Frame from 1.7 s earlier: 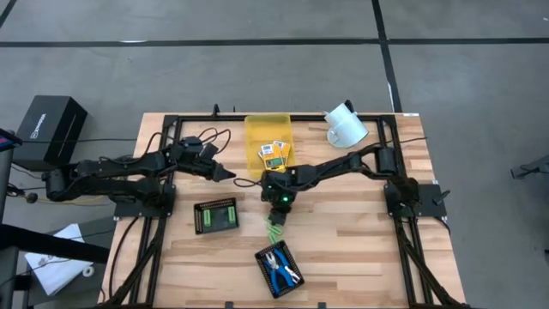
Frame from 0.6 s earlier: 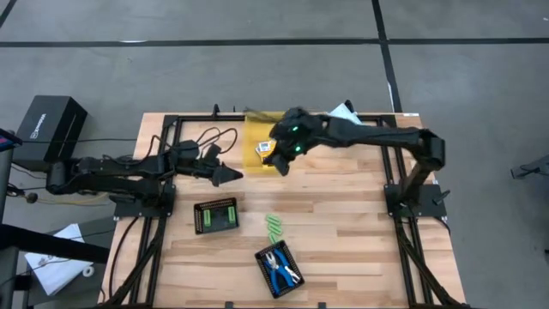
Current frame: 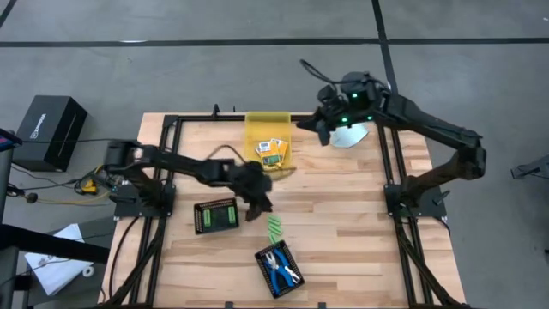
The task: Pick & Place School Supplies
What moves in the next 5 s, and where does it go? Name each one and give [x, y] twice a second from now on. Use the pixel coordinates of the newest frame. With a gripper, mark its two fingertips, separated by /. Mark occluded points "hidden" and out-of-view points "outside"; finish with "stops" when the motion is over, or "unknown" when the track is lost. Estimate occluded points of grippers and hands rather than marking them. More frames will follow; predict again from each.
green battery: [273, 220] [273, 220] [273, 220] [273, 220] [274, 218] [272, 210] [259, 199] [233, 210] [218, 223] [216, 227] [215, 229]
robot's left gripper: [272, 207]/[272, 211] [272, 205]/[269, 216] [271, 210]/[268, 220] [272, 212]/[268, 222] [270, 214]/[268, 221] [270, 214]/[269, 217] [263, 192]/[263, 195] [225, 210]/[226, 213] [212, 223]/[213, 227] [210, 220]/[216, 232] [225, 202]/[228, 211]
robot's right gripper: [296, 126]/[296, 126] [307, 128]/[307, 128] [305, 129]/[305, 129] [305, 129]/[305, 129] [305, 128]/[305, 128] [305, 122]/[305, 122] stops

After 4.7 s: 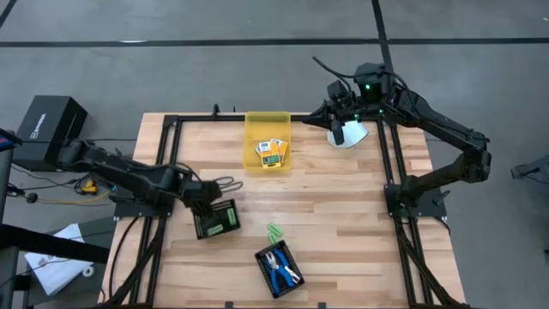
robot's left gripper: [213, 213]/[218, 223] [241, 196]/[242, 207] [270, 201]/[265, 212] [271, 217]/[264, 227] [274, 218]/[268, 227] [276, 223]/[270, 232] [275, 224]/[270, 233] [275, 217]/[270, 225] [277, 225]/[272, 233] [275, 226]/[274, 228] [276, 218]/[276, 220]

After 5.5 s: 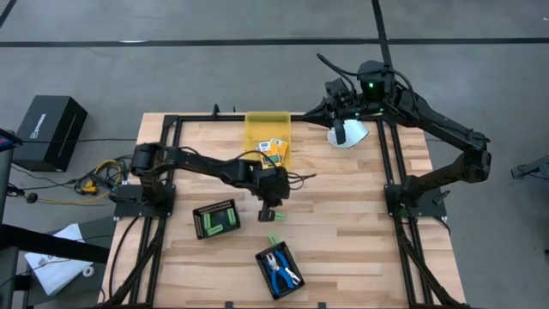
green battery: [278, 215] [277, 215] [277, 215] [277, 214] [268, 203] [268, 203] [268, 203] [269, 203] [265, 202] stops
robot's left gripper: [282, 205]/[282, 205] [279, 212]/[278, 220] [273, 217]/[272, 222] [274, 213]/[274, 215] [270, 199]/[270, 199] [267, 203]/[267, 211] [267, 210]/[268, 217] [267, 213]/[267, 214] [261, 197]/[261, 198] [261, 191]/[262, 192] [229, 159]/[233, 163]
robot's right gripper: [301, 119]/[301, 119] [302, 121]/[302, 121] [302, 122]/[302, 122] [304, 119]/[304, 119] [304, 116]/[304, 116] [305, 115]/[305, 115] [305, 115]/[305, 115] [306, 113]/[306, 113] [307, 108]/[307, 108] [303, 108]/[303, 108] [297, 140]/[297, 138]

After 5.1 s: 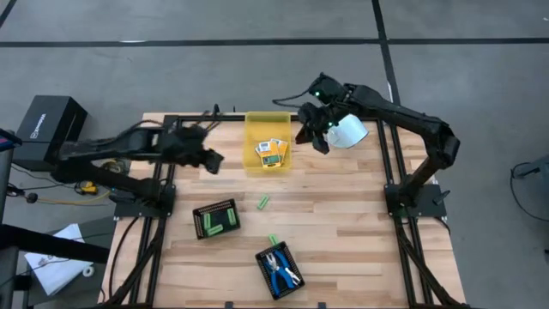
robot's left gripper: [220, 157]/[225, 159] [210, 159]/[214, 161] [207, 157]/[211, 159] [205, 154]/[208, 157] [206, 153]/[209, 156] [208, 153]/[211, 156] [208, 153]/[211, 156] [208, 153]/[211, 157] [210, 157]/[212, 161] stops
robot's right gripper: [297, 145]/[296, 142] [278, 172]/[275, 169] [262, 189]/[260, 185] [263, 201]/[260, 194] [261, 205]/[257, 199] [261, 206]/[258, 200] [265, 209]/[261, 203] [268, 210]/[264, 204] [266, 207]/[266, 206] [260, 206]/[259, 205] [255, 205]/[255, 205]

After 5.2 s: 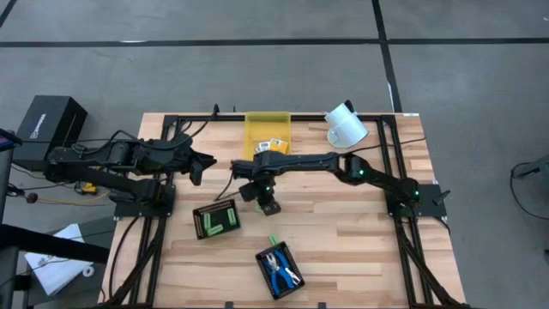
robot's right gripper: [261, 209]/[260, 207] [264, 217]/[261, 209] [264, 208]/[261, 202] [258, 211]/[256, 205] [259, 214]/[256, 208] [260, 214]/[258, 207] [261, 213]/[259, 206] [261, 206]/[259, 200] [261, 203]/[261, 203] [255, 196]/[255, 196] [262, 204]/[261, 202]

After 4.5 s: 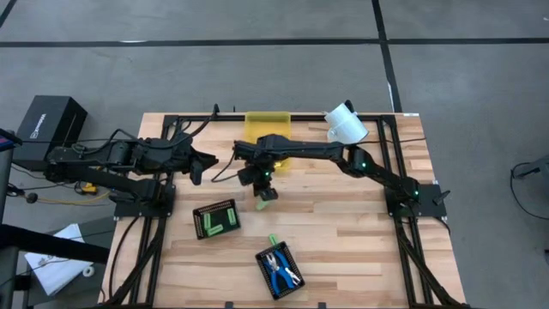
robot's right gripper: [255, 196]/[255, 196] [262, 204]/[261, 202] [261, 206]/[260, 204] [260, 204]/[260, 202] [258, 198]/[258, 196] [261, 205]/[260, 203] [257, 204]/[256, 202] [267, 205]/[267, 202] [265, 205]/[266, 202] [266, 223]/[266, 220] [261, 201]/[261, 198]

